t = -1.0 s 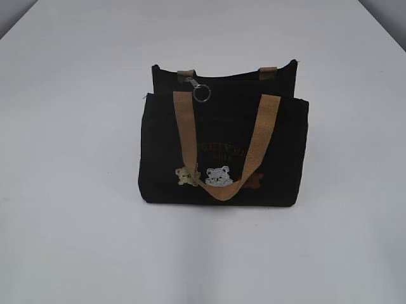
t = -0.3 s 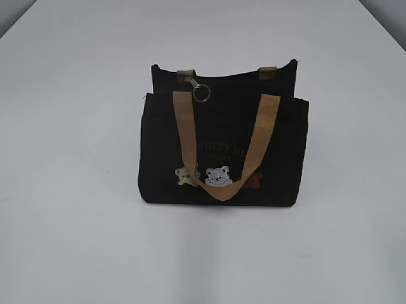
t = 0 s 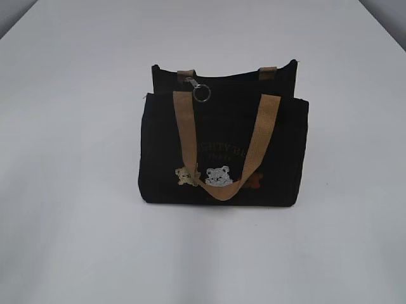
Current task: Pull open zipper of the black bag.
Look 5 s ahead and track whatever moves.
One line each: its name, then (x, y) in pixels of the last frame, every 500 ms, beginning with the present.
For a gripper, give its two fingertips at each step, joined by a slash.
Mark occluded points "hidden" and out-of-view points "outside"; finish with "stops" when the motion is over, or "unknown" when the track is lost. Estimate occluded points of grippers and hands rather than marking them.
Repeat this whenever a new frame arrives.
metal zipper pull with ring: (199, 90) (199, 90) (200, 89) (200, 88) (223, 88) (270, 88) (280, 88) stops
robot's left gripper: outside (100, 99)/(113, 114) (162, 115)/(166, 120) (166, 116)/(168, 119) (166, 116)/(168, 119) (138, 139)/(154, 146) (6, 147)/(24, 149) outside stops
robot's right gripper: outside outside outside (198, 85)/(208, 69) (260, 79)/(260, 79) (320, 98)/(349, 95) outside outside stops

